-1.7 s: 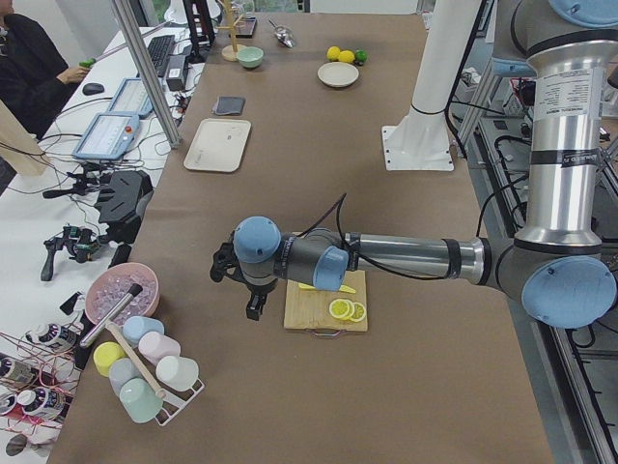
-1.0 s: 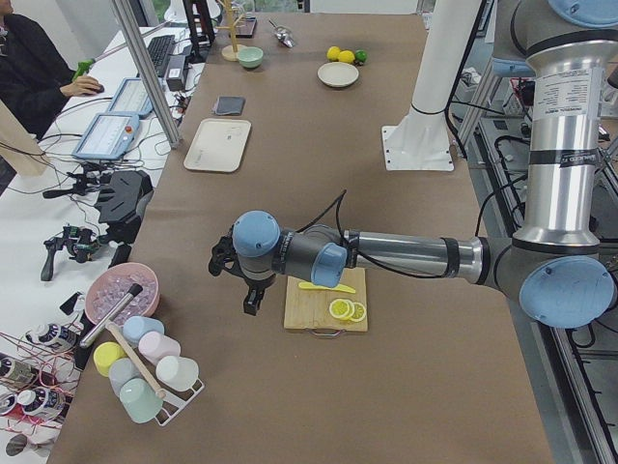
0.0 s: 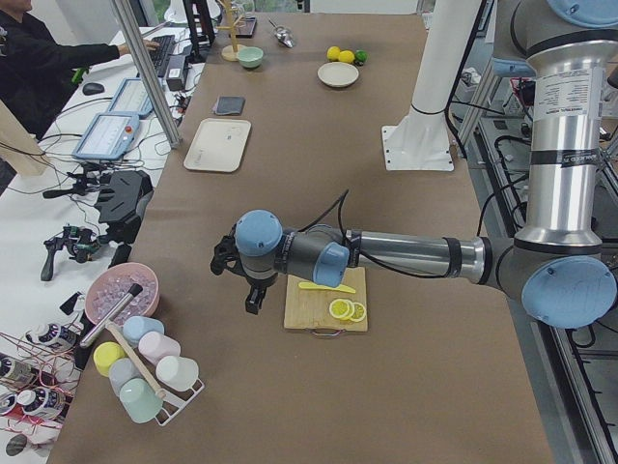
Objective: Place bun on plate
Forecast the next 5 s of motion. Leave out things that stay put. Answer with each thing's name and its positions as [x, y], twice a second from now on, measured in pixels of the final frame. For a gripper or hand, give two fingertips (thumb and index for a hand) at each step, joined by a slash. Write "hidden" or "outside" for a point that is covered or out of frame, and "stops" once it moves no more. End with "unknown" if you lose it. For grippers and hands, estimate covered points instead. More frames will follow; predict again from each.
round cream plate: [338, 74] [338, 74] [338, 74] [338, 74] [338, 74] [338, 74] [337, 75] [337, 75] [333, 77] [325, 81] [315, 110]
person's hand: [150, 49]/[158, 44] [151, 43]/[161, 40] [113, 58]/[121, 62] [75, 74]/[82, 83] stops
robot's left gripper: [257, 306]/[270, 274] [255, 297]/[269, 266] [258, 305]/[271, 274] [256, 305]/[270, 274] [257, 301]/[271, 271] [257, 295]/[270, 265] [258, 290]/[270, 260] [258, 290]/[271, 261] [259, 290]/[271, 260] [260, 289]/[272, 259] [262, 285]/[274, 256]
robot's right gripper: [300, 10]/[298, 1] [301, 11]/[298, 2] [303, 16]/[300, 11] [306, 37]/[301, 32] [312, 52]/[306, 48] [319, 62]/[314, 58] [325, 65]/[321, 62] [329, 68]/[325, 66] [328, 68]/[328, 67] [320, 72]/[320, 72] [311, 99]/[311, 99]

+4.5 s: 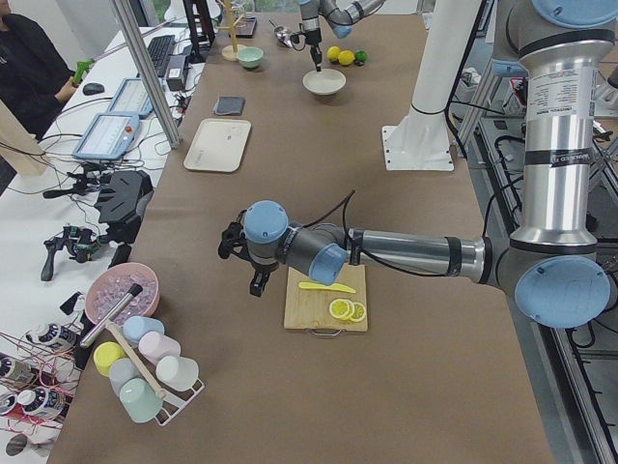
round cream plate: [324, 81] [314, 112] [312, 127] [310, 139] [309, 148] stops
pale bun: hidden hidden hidden hidden [316, 255] [315, 249] [311, 216] [308, 182] [304, 151] [306, 149] [307, 146]
robot's left gripper: [260, 289]/[272, 259] [263, 285]/[274, 256] [270, 266]/[278, 238] [288, 250]/[293, 225] [307, 262]/[311, 239] [312, 271]/[315, 250] [311, 251]/[312, 246] [299, 201]/[300, 197] [303, 158]/[303, 156] [305, 145]/[305, 144] [306, 152]/[306, 150]
robot's right gripper: [319, 73]/[319, 73] [311, 102]/[311, 101] [313, 127]/[313, 127] [311, 134]/[311, 133] [303, 130]/[305, 125] [300, 117]/[304, 109] [300, 112]/[304, 105] [292, 77]/[296, 71] [297, 49]/[297, 42] [304, 36]/[303, 29] [305, 36]/[304, 29]

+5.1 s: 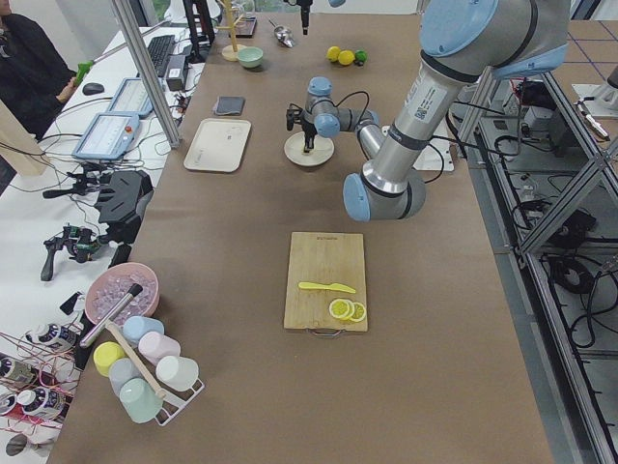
robot's left gripper: [306, 153]/[306, 151] [307, 157]/[306, 145] [306, 157]/[306, 143] [305, 151]/[305, 136] [296, 142]/[296, 124] [265, 188]/[273, 168] [233, 280]/[250, 253] [232, 340]/[252, 309] [235, 347]/[252, 315] [232, 344]/[250, 312] [230, 343]/[248, 311]
robot's right gripper: [305, 36]/[304, 29] [305, 36]/[304, 29] [305, 36]/[304, 29] [305, 36]/[304, 29] [303, 33]/[302, 26] [301, 24]/[299, 16] [301, 16]/[299, 8] stops

